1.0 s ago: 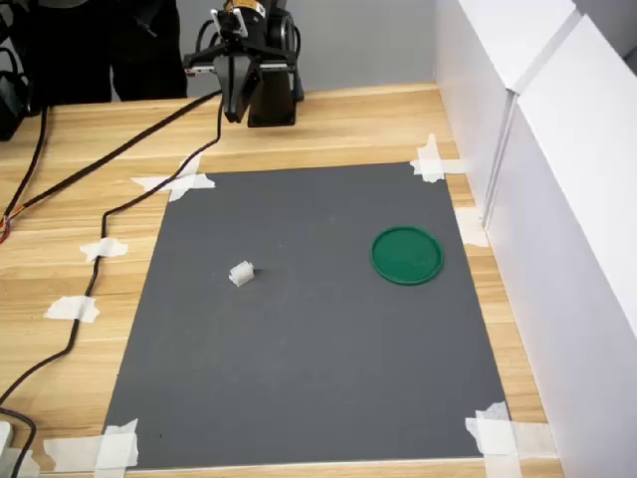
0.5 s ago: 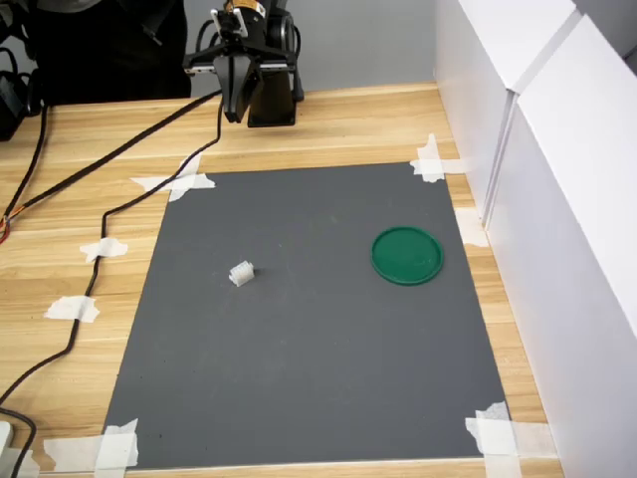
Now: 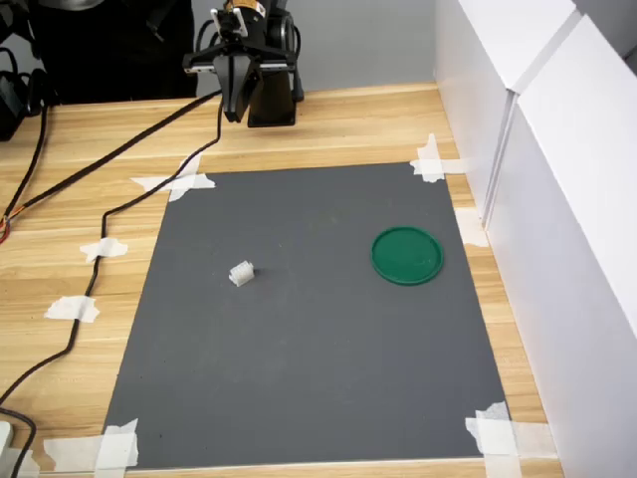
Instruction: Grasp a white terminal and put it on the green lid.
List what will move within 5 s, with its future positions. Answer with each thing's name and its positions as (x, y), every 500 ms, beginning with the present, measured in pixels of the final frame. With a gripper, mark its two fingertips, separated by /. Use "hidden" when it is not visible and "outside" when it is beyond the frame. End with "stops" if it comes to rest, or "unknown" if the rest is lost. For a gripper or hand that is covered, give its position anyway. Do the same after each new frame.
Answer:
gripper: (233, 119)/(233, 119) (233, 113)/(233, 113) (234, 123)/(234, 123) (217, 127)/(217, 127) (219, 170)/(207, 171) (245, 214)/(190, 220) (253, 253)/(199, 259) (255, 258)/(201, 264) (271, 252)/(217, 262) (266, 259)/(214, 268) (267, 269)/(215, 278)

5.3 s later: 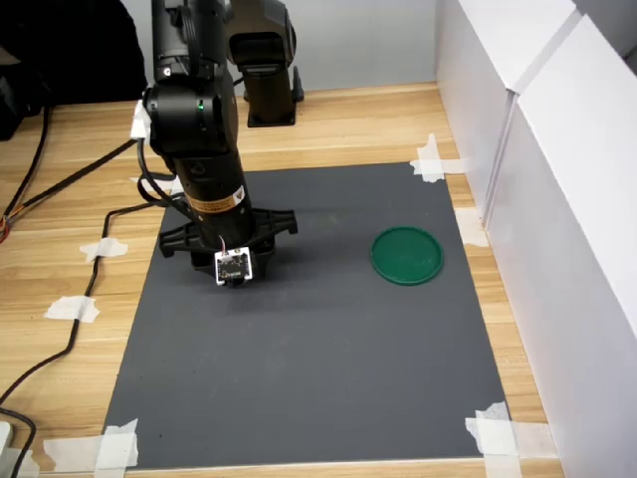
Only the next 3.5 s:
white terminal: hidden (273, 265) (354, 254) (401, 250) stops
gripper: (262, 271)/(222, 278) (285, 262)/(261, 268) (398, 235)/(378, 248) (409, 244)/(389, 257) (422, 227)/(381, 252) (270, 210)/(259, 212) (199, 146)/(199, 146) (213, 124)/(213, 124)

